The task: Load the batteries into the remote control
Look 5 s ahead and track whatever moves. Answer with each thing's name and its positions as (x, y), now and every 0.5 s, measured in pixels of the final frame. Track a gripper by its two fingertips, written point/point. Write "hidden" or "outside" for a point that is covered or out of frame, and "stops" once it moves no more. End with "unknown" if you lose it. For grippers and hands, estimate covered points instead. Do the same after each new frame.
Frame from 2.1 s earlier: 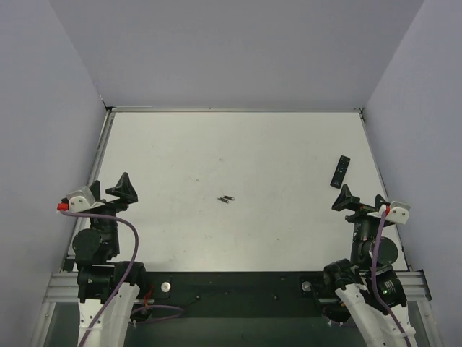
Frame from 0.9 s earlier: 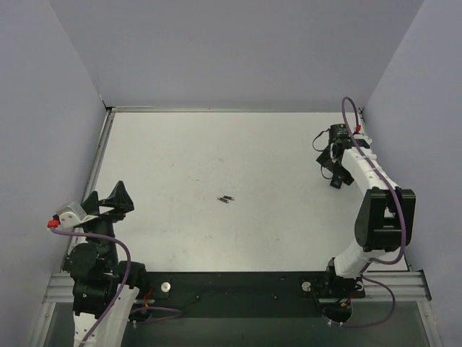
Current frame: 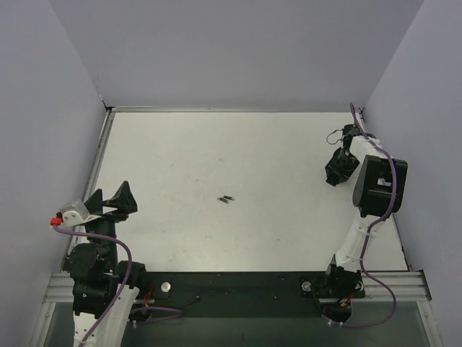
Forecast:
black remote control: (340, 171) (282, 165) (241, 175) (220, 186) (213, 191) (202, 191) (191, 190) (189, 193) (193, 189) (204, 177) (196, 185)
black battery cover: hidden hidden hidden hidden hidden hidden hidden hidden hidden (213, 189) (207, 198)
robot's left gripper: (100, 190)/(125, 181) (129, 179)/(154, 175) (175, 171)/(190, 173) (205, 173)/(214, 181) (213, 176)/(216, 182) (204, 176)/(207, 176) (183, 187)/(190, 181) (181, 188)/(187, 182) (179, 182)/(190, 175) (191, 171)/(200, 175) (197, 167)/(202, 174)
robot's right gripper: (328, 178)/(334, 182) (278, 175)/(285, 177) (238, 189)/(243, 187) (221, 202)/(224, 199) (217, 210)/(219, 207) (214, 213)/(220, 204) (204, 215)/(215, 202) (195, 208)/(200, 203) (202, 199)/(203, 198) (211, 195)/(212, 194) (205, 203)/(205, 202)

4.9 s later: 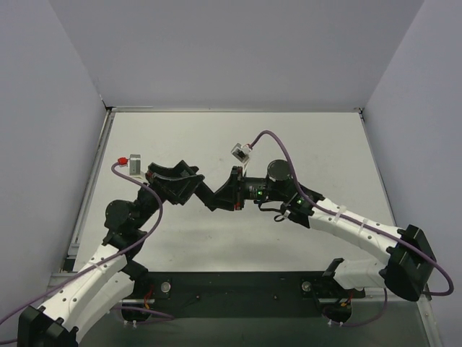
black remote control: (196, 186) (194, 183) (192, 185) (190, 187) (189, 188) (188, 188) (188, 188) (186, 189) (188, 194) (181, 191) (173, 187)
robot's left gripper: (196, 167)/(202, 174) (198, 172)/(200, 176) (195, 172)/(196, 174) (190, 179)/(192, 178) (190, 181)/(192, 180) (189, 181)/(192, 180) (188, 182)/(191, 180) (184, 183)/(187, 181) (189, 188)/(191, 186) (179, 184)/(181, 182) (171, 181)/(174, 179)
robot's right gripper: (206, 202)/(206, 201) (204, 200)/(204, 199) (204, 204)/(205, 199) (206, 204)/(214, 193) (194, 205)/(204, 190) (191, 207)/(202, 191) (194, 203)/(199, 197) (193, 206)/(197, 199) (198, 211)/(202, 204) (205, 218)/(209, 211) (228, 221)/(233, 215)

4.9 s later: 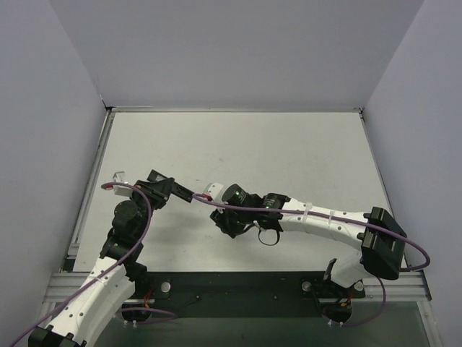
black remote control: (171, 186) (180, 192) (182, 195) (177, 199) (172, 205) (170, 208) (170, 209) (170, 209) (172, 211) (180, 209) (185, 200)
small black battery: hidden (229, 197) (229, 197) (229, 197) (229, 197) (229, 197) (229, 197) (229, 197) (229, 207) hidden hidden
small black battery: hidden (223, 200) (223, 200) (223, 200) (223, 200) (223, 200) (223, 200) (224, 201) (229, 210) hidden hidden
robot's left gripper: (169, 180)/(172, 178) (180, 186)/(183, 184) (184, 188)/(186, 187) (180, 192)/(183, 191) (173, 197)/(176, 197) (172, 202)/(175, 201) (172, 202)/(175, 201) (172, 202)/(175, 201) (173, 203)/(176, 203) (181, 202)/(183, 201) (187, 192)/(188, 191)
robot's right gripper: (223, 229)/(227, 222) (263, 200)/(270, 198) (263, 201)/(280, 199) (242, 195)/(263, 185) (220, 198)/(226, 192) (215, 199)/(217, 197) (215, 199)/(216, 197) (216, 200)/(217, 199) (222, 208)/(223, 208) (218, 193)/(218, 193) (197, 201)/(197, 200)

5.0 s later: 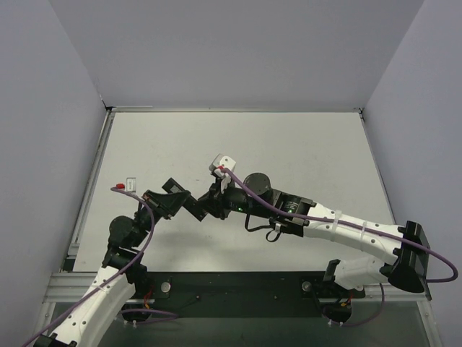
black remote control: (185, 200) (183, 197) (183, 197) (182, 196) (181, 195) (179, 193) (179, 192) (180, 195) (182, 198) stops
robot's left gripper: (187, 191)/(188, 191) (187, 189)/(187, 189) (186, 188)/(186, 189) (185, 188)/(185, 188) (184, 187)/(184, 187) (182, 185)/(182, 185) (180, 185)/(181, 184) (181, 187)/(182, 186) (183, 191)/(184, 190) (186, 193)/(186, 191) (187, 193)/(187, 192)
robot's right gripper: (196, 202)/(196, 201) (189, 201)/(189, 200) (187, 204)/(188, 203) (187, 205)/(187, 205) (186, 204)/(187, 204) (185, 202)/(186, 201) (184, 202)/(185, 200) (184, 204)/(185, 202) (185, 208)/(187, 205) stops

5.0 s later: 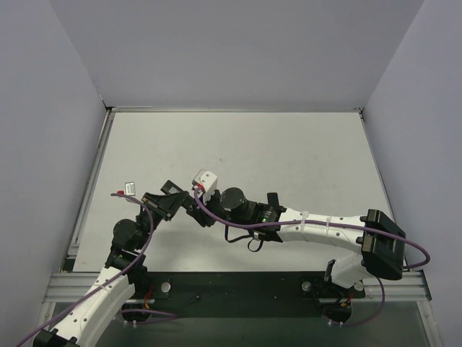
robot's right gripper: (187, 210)/(190, 205) (187, 210)/(191, 205) (187, 211)/(192, 205) (192, 205)/(193, 204) (194, 203)/(194, 203) (193, 199)/(193, 198) (195, 202)/(195, 201) (194, 201)/(194, 200) (194, 200)/(194, 199) (192, 203)/(192, 203) (192, 204)/(193, 204)

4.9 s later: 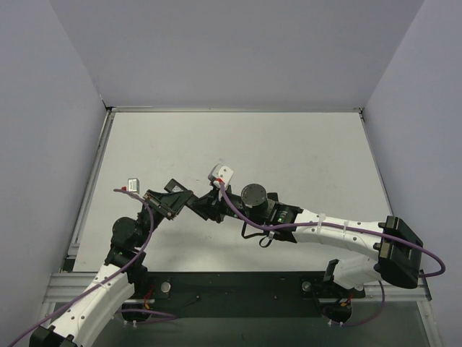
black remote control: (188, 200) (189, 200) (189, 200) (189, 200) (190, 200) (195, 200) (199, 202) stops
robot's left gripper: (191, 192)/(191, 190) (191, 191)/(191, 190) (191, 191)/(191, 190) (191, 192)/(191, 191) (192, 193)/(192, 192) (198, 193)/(198, 192) (203, 194)/(203, 194) stops
robot's right gripper: (193, 204)/(193, 204) (192, 204)/(193, 204) (193, 205)/(194, 204) (193, 208)/(195, 204) (191, 209)/(198, 199) (203, 218)/(209, 192) (209, 221)/(207, 204) (204, 219)/(203, 213) (202, 218)/(201, 214) (202, 216)/(201, 214) (201, 214)/(201, 213)

